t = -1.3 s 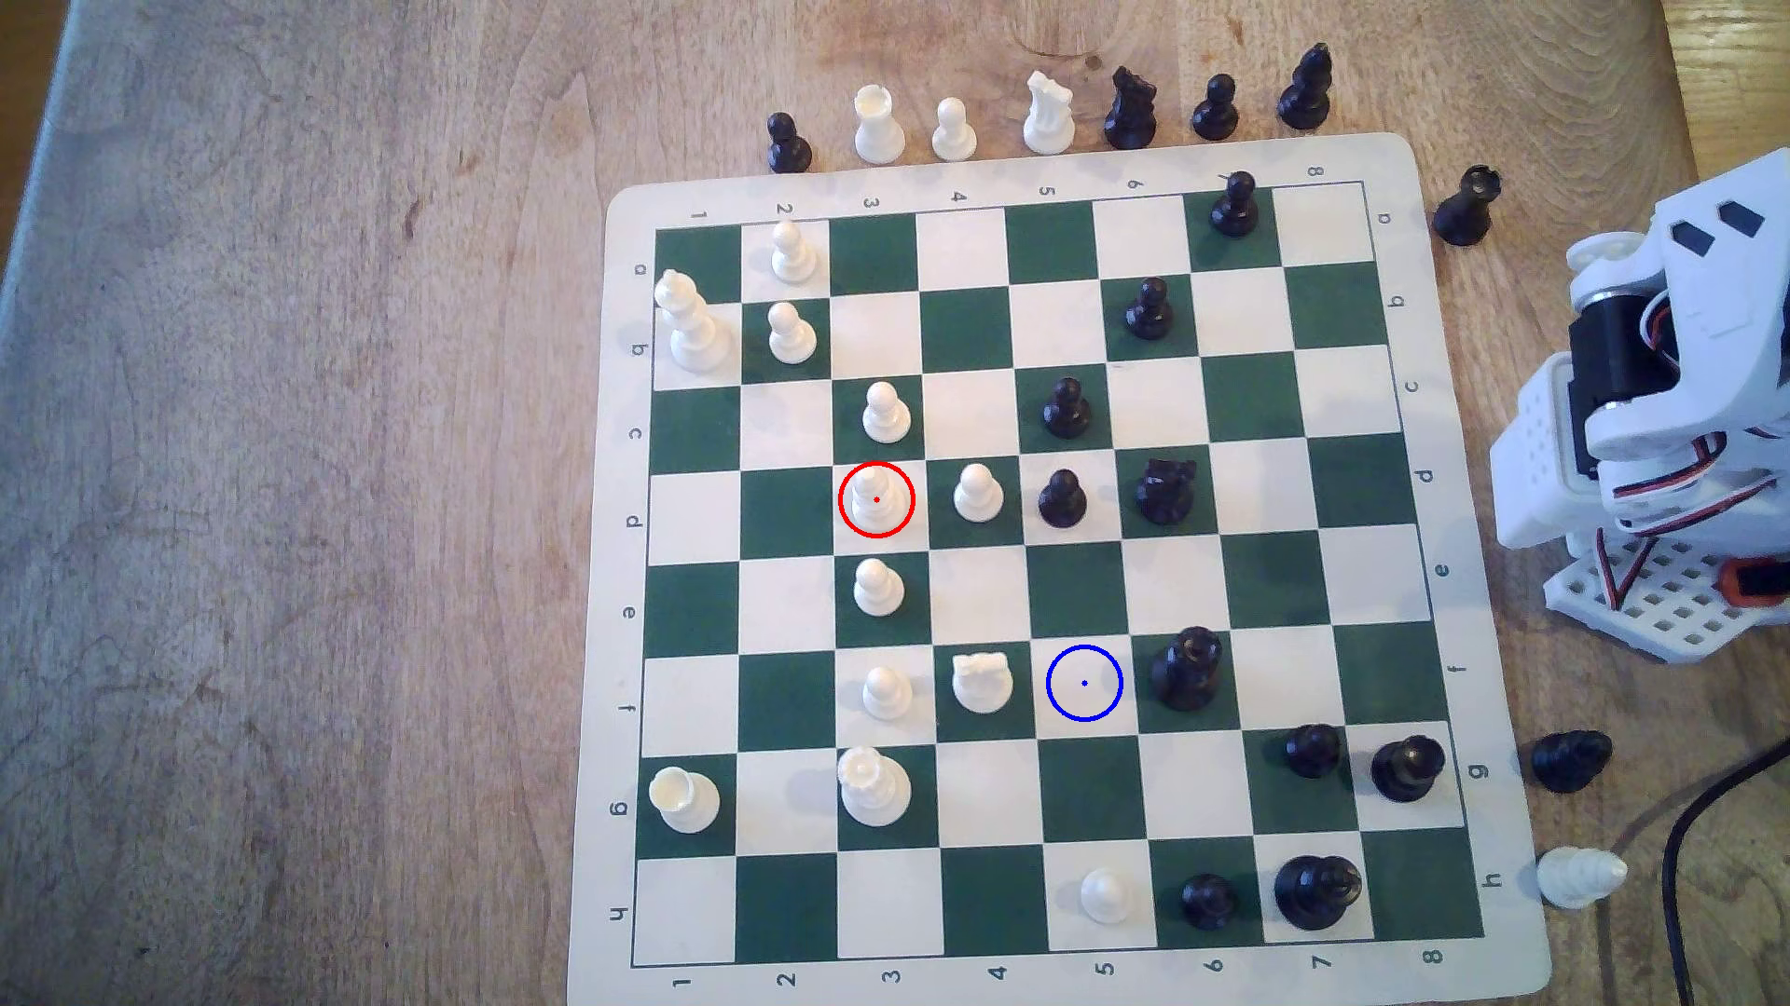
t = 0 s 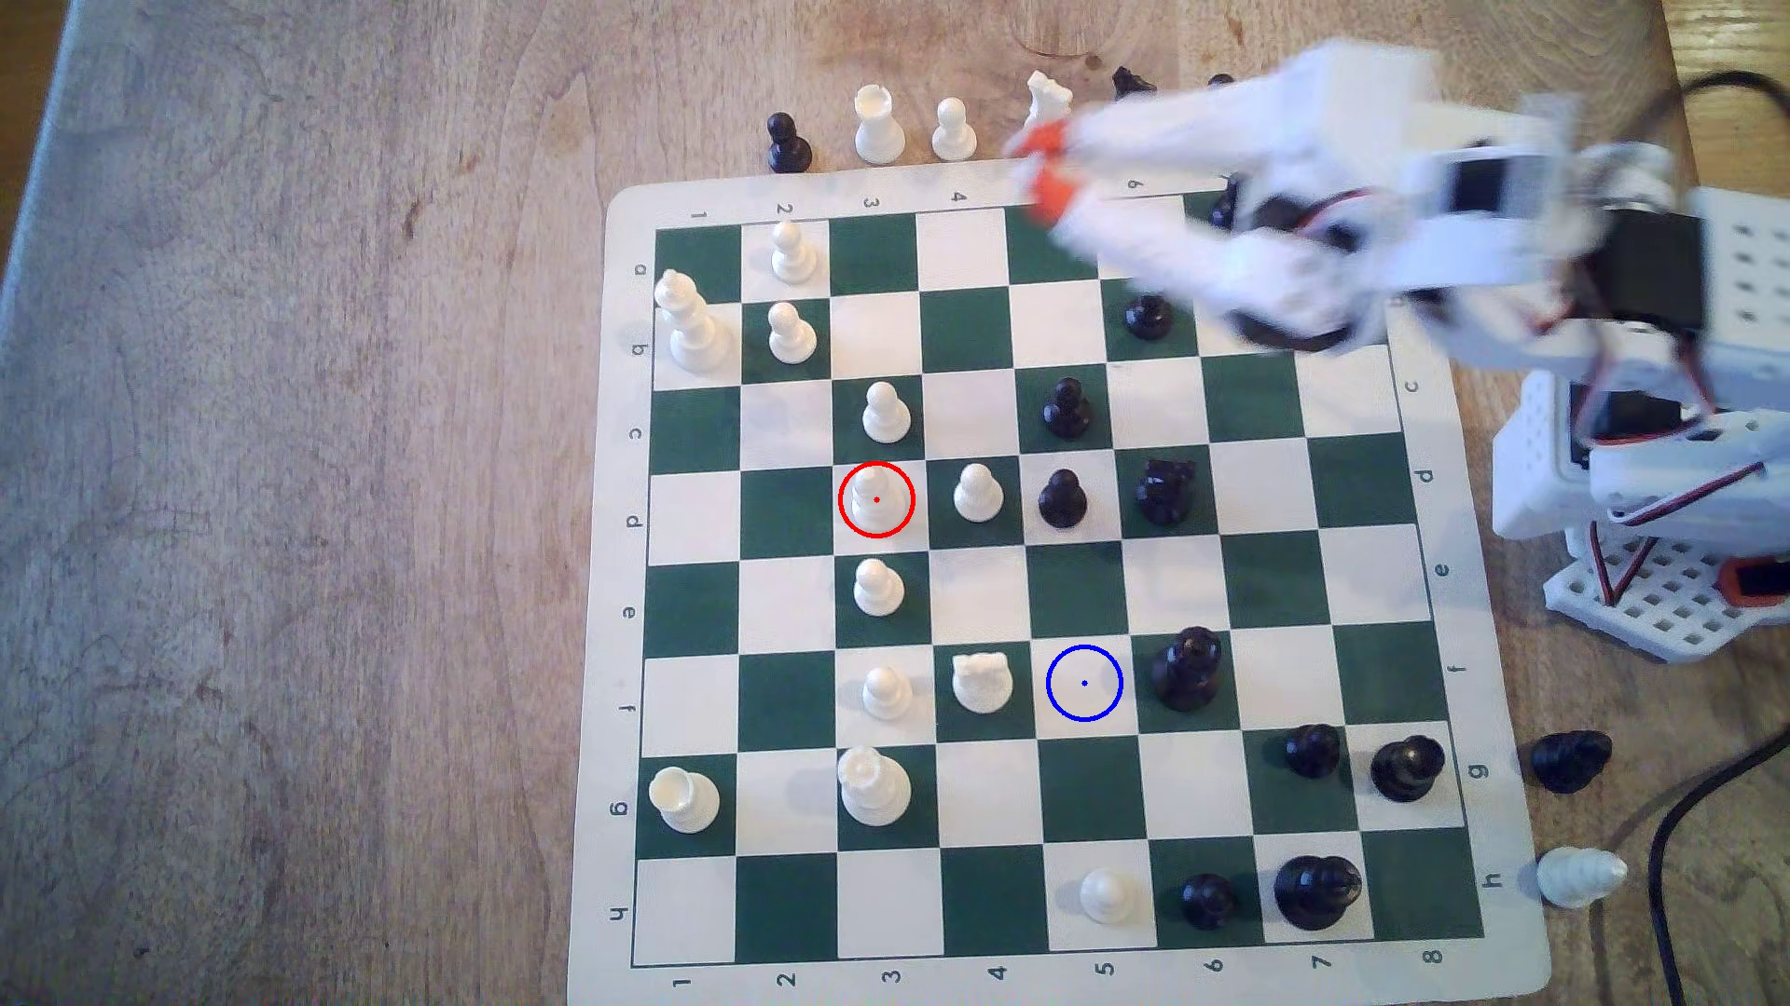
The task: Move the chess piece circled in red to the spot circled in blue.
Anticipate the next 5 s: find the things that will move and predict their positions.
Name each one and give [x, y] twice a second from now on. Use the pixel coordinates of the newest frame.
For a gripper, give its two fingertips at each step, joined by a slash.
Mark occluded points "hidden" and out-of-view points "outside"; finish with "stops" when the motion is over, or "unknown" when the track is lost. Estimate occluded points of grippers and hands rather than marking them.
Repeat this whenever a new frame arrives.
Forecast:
gripper: [1008, 208]/[1008, 207] [898, 326]/[900, 310] [912, 439]/[916, 415] [880, 437]/[894, 396] [875, 473]/[889, 434] [889, 507]/[901, 468] [860, 513]/[871, 476] [879, 516]/[889, 478] [882, 516]/[890, 486] [879, 509]/[884, 493] [1050, 575]/[1050, 556]

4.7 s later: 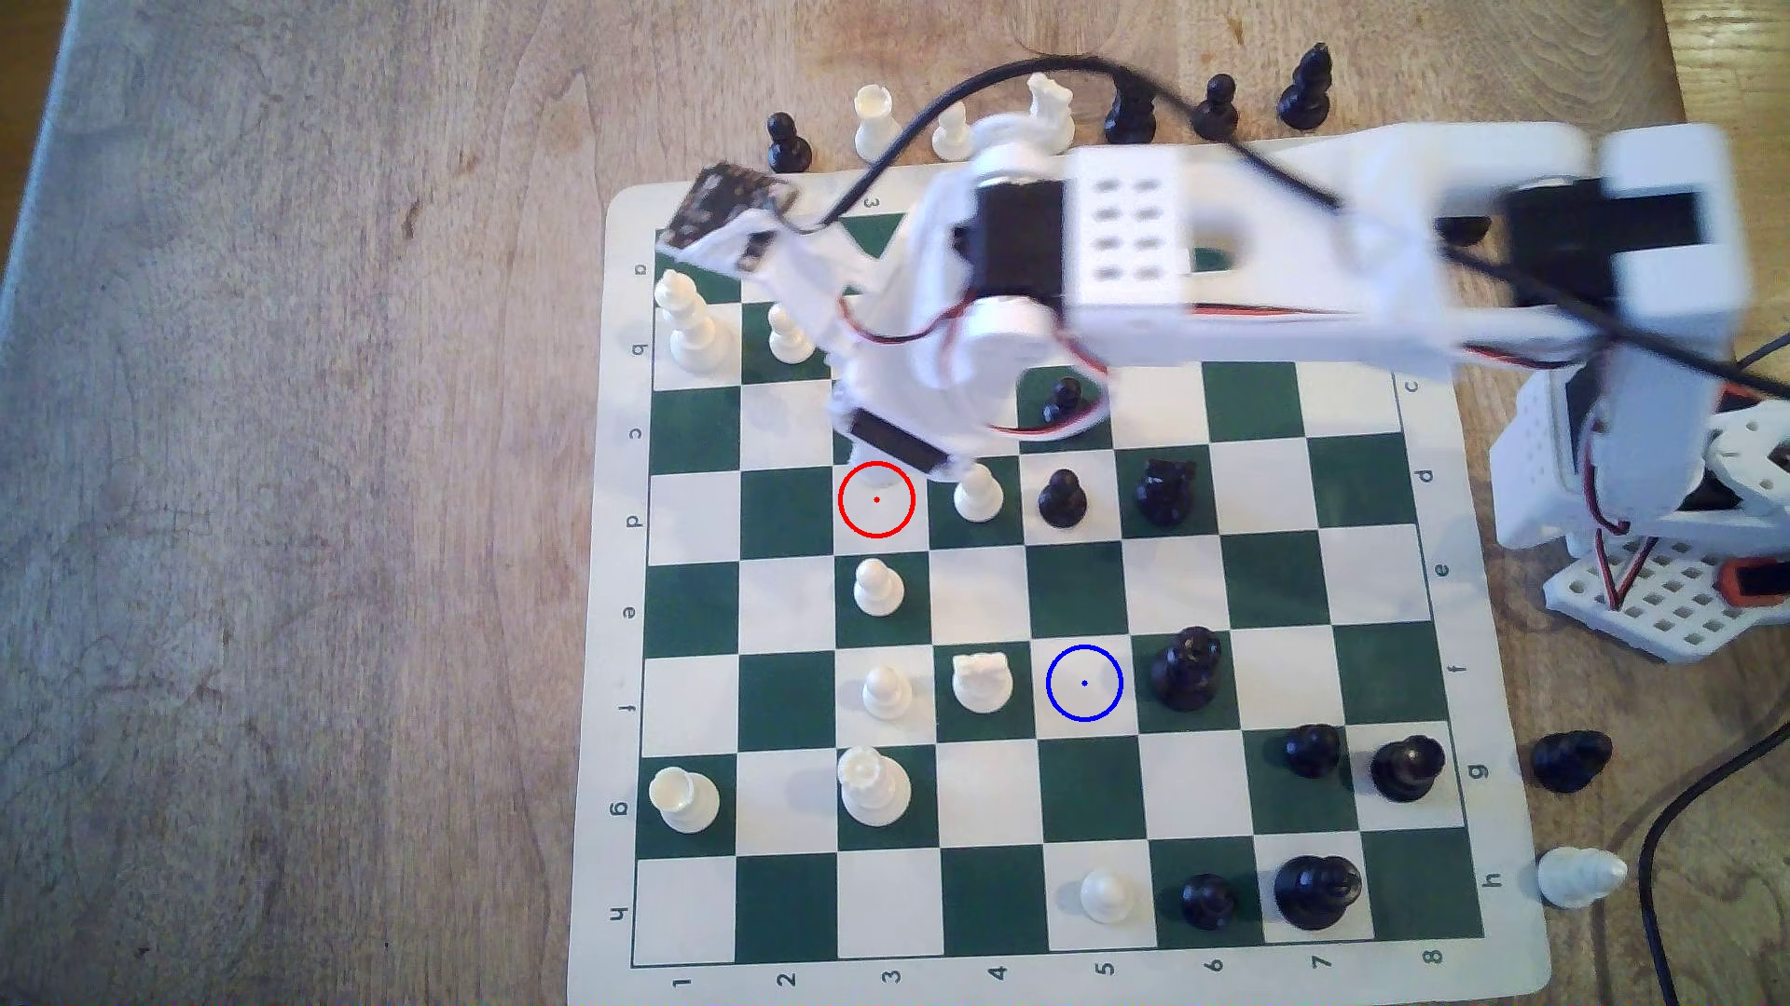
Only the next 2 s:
white chess piece: hidden [1138, 651] [1111, 673] [1092, 681] [1082, 682]
gripper: [890, 469]/[895, 451] [1139, 653]/[1136, 634] [1125, 706]/[1120, 688] [1087, 704]/[1084, 686] [1087, 699]/[1082, 670]

